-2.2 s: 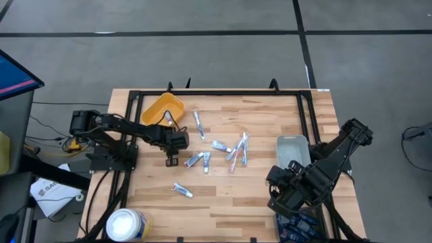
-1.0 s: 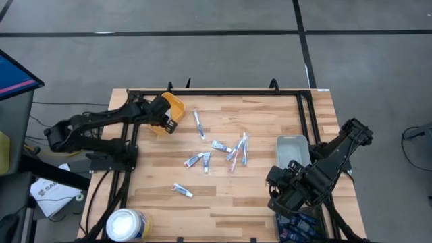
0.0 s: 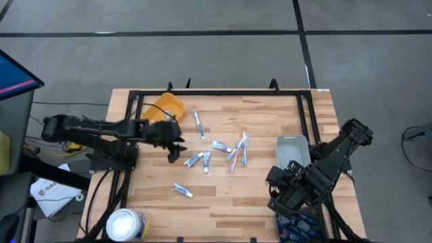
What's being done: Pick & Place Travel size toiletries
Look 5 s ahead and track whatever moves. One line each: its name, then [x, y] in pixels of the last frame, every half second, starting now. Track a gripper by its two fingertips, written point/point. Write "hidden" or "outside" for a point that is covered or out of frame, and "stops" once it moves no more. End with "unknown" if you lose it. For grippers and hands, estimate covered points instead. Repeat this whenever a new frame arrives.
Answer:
small toothpaste tube: [194, 160] [194, 160] [194, 160] [193, 160] [191, 161] [188, 162] [186, 163] [185, 163] [185, 163] [181, 164] [171, 167]
robot's left gripper: [184, 141]/[187, 148] [195, 146]/[198, 154] [199, 144]/[202, 152] [200, 147]/[202, 154] [199, 150]/[201, 158] [191, 138]/[195, 146] [184, 147]/[189, 153] [189, 148]/[193, 155] [190, 151]/[194, 159] [189, 154]/[192, 159] [191, 158]/[191, 158]

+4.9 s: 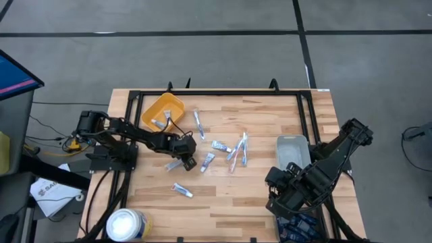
small toothpaste tube: [175, 164] [155, 180] [155, 180] [155, 180] [155, 179] [157, 171] [174, 133] [166, 113] [162, 111] stops
robot's left gripper: [191, 157]/[191, 157] [190, 151]/[191, 152] [165, 158]/[168, 165] [159, 168]/[162, 176] [159, 171]/[162, 179] [161, 174]/[162, 176] [188, 136]/[190, 138] [169, 99]/[171, 100] [163, 101]/[167, 103] [171, 102]/[176, 107] [182, 153]/[180, 162]

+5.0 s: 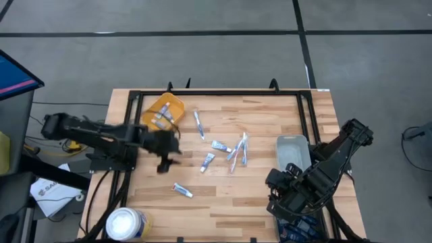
small toothpaste tube: [182, 190] [182, 190] [182, 190] hidden hidden hidden hidden hidden hidden hidden [163, 121]
robot's left gripper: [182, 153]/[180, 162] [189, 184]/[185, 194] [194, 190]/[189, 200] [193, 192]/[190, 202] [191, 195]/[191, 198] [201, 163]/[201, 165] [182, 106]/[184, 108] [168, 105]/[170, 106] [165, 108]/[171, 112] [189, 139]/[193, 146] [194, 165]/[197, 172]

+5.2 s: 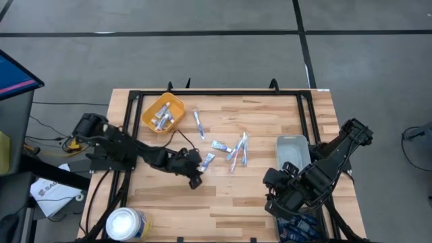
small toothpaste tube: [207, 162] [207, 162] [207, 162] [199, 142] [190, 121] [181, 106] [167, 111] hidden hidden [162, 119] [162, 119]
robot's left gripper: [200, 166]/[203, 172] [202, 163]/[206, 168] [201, 165]/[205, 170] [202, 165]/[204, 168] [204, 158]/[205, 160] [174, 107]/[176, 107] [164, 117]/[167, 118] [169, 117]/[177, 121] [180, 125]/[187, 131] [188, 135]/[192, 143] [199, 142]/[201, 151]
robot's right gripper: [266, 195]/[271, 184] [266, 195]/[271, 185] [266, 196]/[271, 185] [266, 196]/[271, 185] [266, 195]/[271, 184] [266, 195]/[271, 184] [266, 195]/[270, 184] [264, 193]/[269, 183] [262, 191]/[267, 180] [258, 187]/[263, 177] [245, 181]/[251, 172]

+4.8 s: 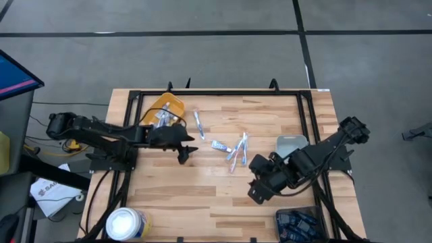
small toothpaste tube: [221, 146] [221, 146] [221, 146] [221, 146] [221, 146] [221, 146] [223, 147] [219, 117] [194, 119] [169, 121] [169, 121]
robot's left gripper: [194, 140]/[198, 148] [203, 145]/[203, 156] [211, 146]/[211, 158] [216, 137]/[218, 147] [213, 138]/[215, 146] [215, 142]/[216, 146] [216, 143]/[216, 143] [212, 118]/[212, 118] [170, 102]/[170, 102] [162, 111]/[162, 111] [161, 113]/[166, 116]
robot's right gripper: [250, 184]/[256, 174] [239, 180]/[245, 172] [232, 177]/[238, 169] [232, 180]/[238, 172] [232, 180]/[238, 172] [231, 180]/[238, 173] [231, 180]/[238, 173] [231, 180]/[238, 173] [231, 180]/[237, 171] [231, 178]/[237, 169] [234, 163]/[243, 157]

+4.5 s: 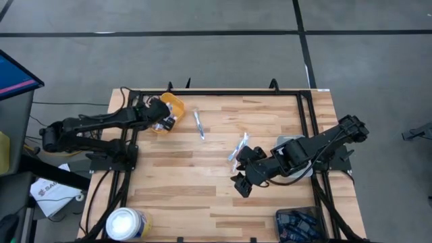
wrapped blue toothbrush: [244, 149] [244, 149] [244, 149] [245, 149] [246, 149] [246, 149] [251, 146] [250, 144] [280, 149] [292, 153] [290, 157]
wrapped pink toothbrush: [237, 157] [237, 157] [237, 157] [237, 157] [237, 158] [238, 158] [242, 167] stops
robot's left gripper: [162, 111]/[162, 111] [161, 113]/[166, 116] stops
robot's right gripper: [231, 178]/[237, 169] [234, 163]/[243, 157] [239, 133]/[249, 131] [238, 138]/[247, 134] [238, 133]/[247, 130] [242, 139]/[249, 137] [243, 133]/[244, 133] [243, 130]/[243, 130] [270, 128]/[270, 128] [291, 143]/[291, 143] [286, 147]/[291, 145]

